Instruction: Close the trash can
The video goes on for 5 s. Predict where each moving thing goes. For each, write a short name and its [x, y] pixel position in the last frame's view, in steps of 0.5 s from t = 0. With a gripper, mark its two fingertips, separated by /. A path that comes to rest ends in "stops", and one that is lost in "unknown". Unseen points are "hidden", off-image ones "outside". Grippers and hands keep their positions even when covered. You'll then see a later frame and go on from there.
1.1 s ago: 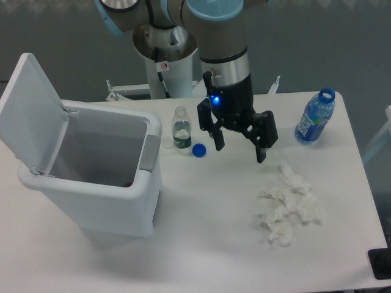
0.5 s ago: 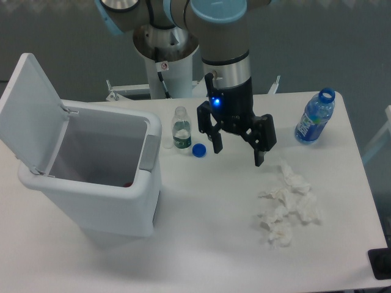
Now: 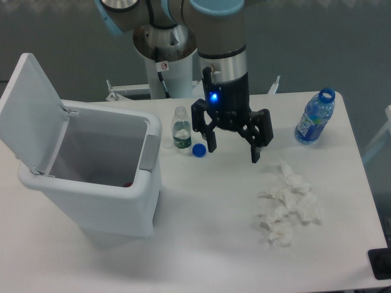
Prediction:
white trash can lid: [31, 114] [31, 114] [31, 114] [31, 114] [31, 114] [31, 114] [31, 114] [31, 114] [32, 114] [35, 115] [41, 116]
gripper: [254, 159]/[214, 149] [244, 140]/[198, 140] [187, 124]/[137, 131] [129, 107]/[73, 108] [87, 82]/[26, 74] [28, 63]/outside outside outside outside outside [2, 93]/outside

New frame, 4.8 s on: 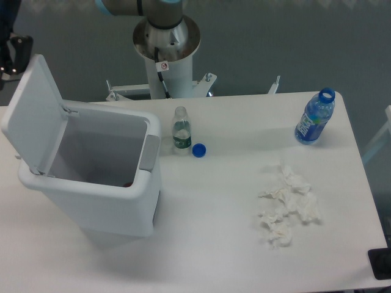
white trash can lid: [36, 115] [51, 118] [72, 127] [82, 136] [86, 140] [88, 143] [89, 146] stops
gripper: outside [24, 99]/outside [74, 116]/[23, 102] [95, 125]/[45, 114] [113, 133]/[65, 123] [121, 147]/[74, 138] [129, 153]/[84, 144] [130, 157]/[86, 148] [137, 156]/[91, 147] [184, 145]/[136, 139] [262, 143]/[218, 137]

